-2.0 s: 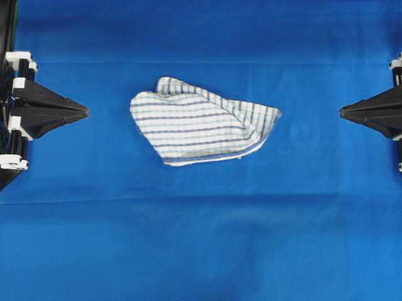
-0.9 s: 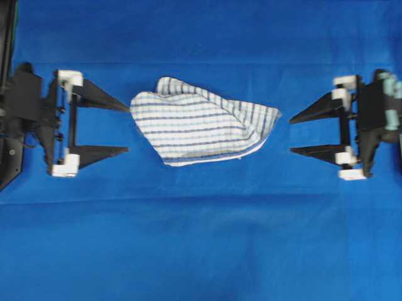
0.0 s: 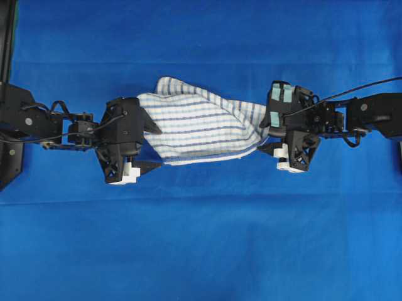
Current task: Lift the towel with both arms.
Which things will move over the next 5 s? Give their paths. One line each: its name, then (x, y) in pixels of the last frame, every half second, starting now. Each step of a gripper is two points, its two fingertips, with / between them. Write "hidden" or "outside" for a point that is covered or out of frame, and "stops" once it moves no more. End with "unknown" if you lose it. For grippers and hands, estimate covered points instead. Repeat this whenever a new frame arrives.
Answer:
white towel with blue stripes: (199, 124) (199, 119) (199, 116) (215, 104) (231, 73) (228, 74) (233, 97) (236, 115) stops
robot's left gripper: (164, 130)/(163, 169) (162, 141)/(162, 145) (165, 125)/(165, 129) (169, 87)/(170, 91) (166, 47)/(166, 52) (166, 39)/(166, 44) (165, 12)/(168, 68) (167, 35)/(169, 96) (178, 87)/(178, 132) (184, 110)/(184, 148) (185, 118)/(185, 144)
robot's right gripper: (259, 154)/(262, 119) (256, 140)/(258, 128) (255, 130)/(257, 117) (280, 91)/(282, 76) (316, 52)/(319, 32) (319, 44)/(322, 25) (315, 62)/(324, 8) (304, 79)/(313, 23) (277, 137)/(281, 94) (276, 155)/(282, 119) (276, 156)/(282, 124)

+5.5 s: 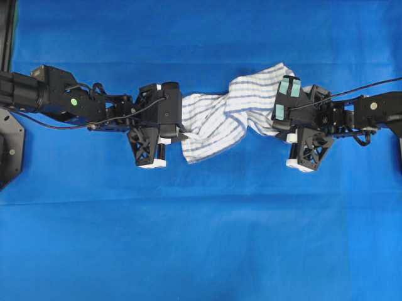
white towel with blue stripes: (236, 113) (225, 122) (231, 77) (230, 59) (227, 48) (231, 103) (232, 116) (232, 116) (232, 116) (229, 117) (224, 112)
robot's left gripper: (180, 131)/(180, 135) (171, 113)/(172, 117) (158, 56)/(158, 61) (138, 16)/(138, 22) (134, 11)/(136, 27) (126, 6)/(130, 71) (172, 81)/(170, 131) (197, 117)/(195, 157) (197, 128)/(196, 164) (196, 142)/(196, 145) (184, 126)/(184, 130)
robot's right gripper: (278, 144)/(280, 133) (271, 119)/(274, 106) (293, 64)/(297, 46) (316, 13)/outside (301, 22)/outside (288, 57)/outside (270, 117)/(277, 69) (253, 144)/(257, 105) (248, 143)/(252, 108) (249, 131)/(251, 118) (249, 120)/(252, 106)

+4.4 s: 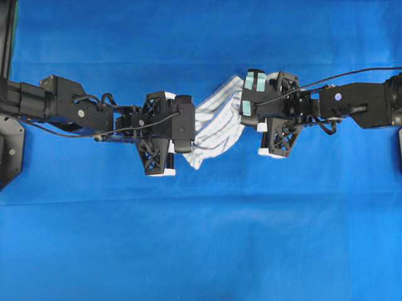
white towel with blue stripes: (230, 117) (225, 118) (219, 85) (222, 43) (230, 45) (221, 96) (221, 108) (220, 119) stops
robot's left gripper: (195, 142)/(195, 145) (189, 134)/(189, 138) (169, 83)/(169, 87) (158, 36)/(159, 42) (157, 24)/(158, 30) outside/(155, 64) (165, 57)/(162, 114) (179, 98)/(176, 143) (193, 119)/(189, 156) (191, 126)/(190, 138) (186, 126)/(186, 130)
robot's right gripper: (249, 131)/(251, 118) (248, 126)/(250, 113) (257, 82)/(261, 66) (270, 28)/(275, 5) (272, 29)/(277, 5) (263, 55)/outside (266, 99)/(275, 45) (262, 142)/(266, 99) (254, 146)/(258, 110) (252, 141)/(255, 121) (252, 131)/(255, 116)

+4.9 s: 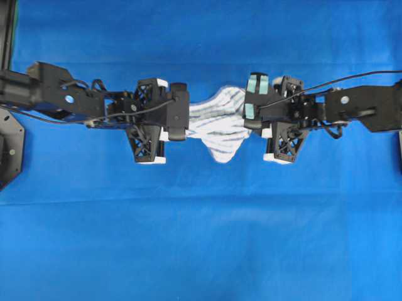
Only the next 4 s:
white towel with blue stripes: (221, 121) (225, 92) (229, 53) (228, 76) (228, 101) (228, 116) stops
robot's left gripper: (187, 128)/(187, 132) (182, 102)/(182, 107) (173, 52)/(173, 59) (168, 41)/(168, 48) (160, 4)/(161, 71) (162, 32)/(163, 90) (170, 64)/(171, 113) (180, 86)/(180, 129) (183, 100)/(183, 138)
robot's right gripper: (253, 135)/(255, 120) (254, 97)/(258, 78) (271, 46)/(277, 22) (277, 39)/(283, 13) (273, 55)/outside (260, 75)/(272, 19) (255, 111)/(262, 65) (252, 133)/(259, 95) (248, 143)/(253, 108)

